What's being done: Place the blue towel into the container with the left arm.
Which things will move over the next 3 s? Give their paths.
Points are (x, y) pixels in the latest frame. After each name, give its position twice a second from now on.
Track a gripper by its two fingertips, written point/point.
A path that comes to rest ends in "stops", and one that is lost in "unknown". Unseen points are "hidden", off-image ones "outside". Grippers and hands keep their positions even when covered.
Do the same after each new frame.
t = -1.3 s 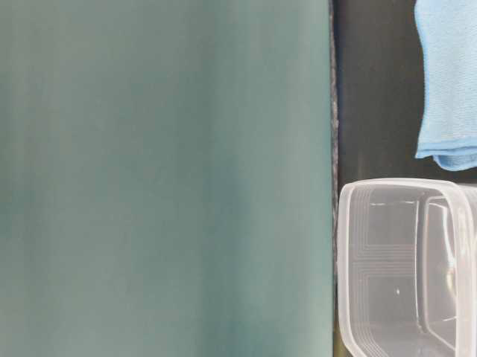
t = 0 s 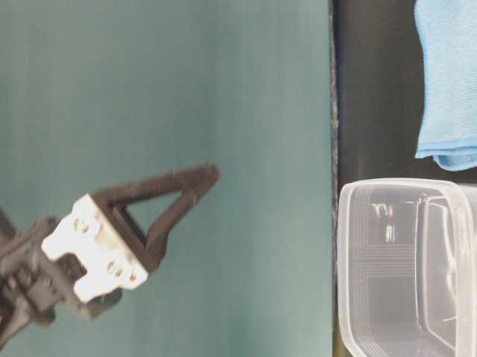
blue towel: (452, 83) (452, 83) (404, 94) (325, 110) (246, 127) (221, 204) (225, 268)
robot gripper: (218, 175)/(212, 167) (380, 86)/(376, 78) (391, 69)/(388, 62) (303, 97)/(301, 92) (216, 126)/(214, 122) (190, 210)/(188, 207) (198, 278)/(195, 274)

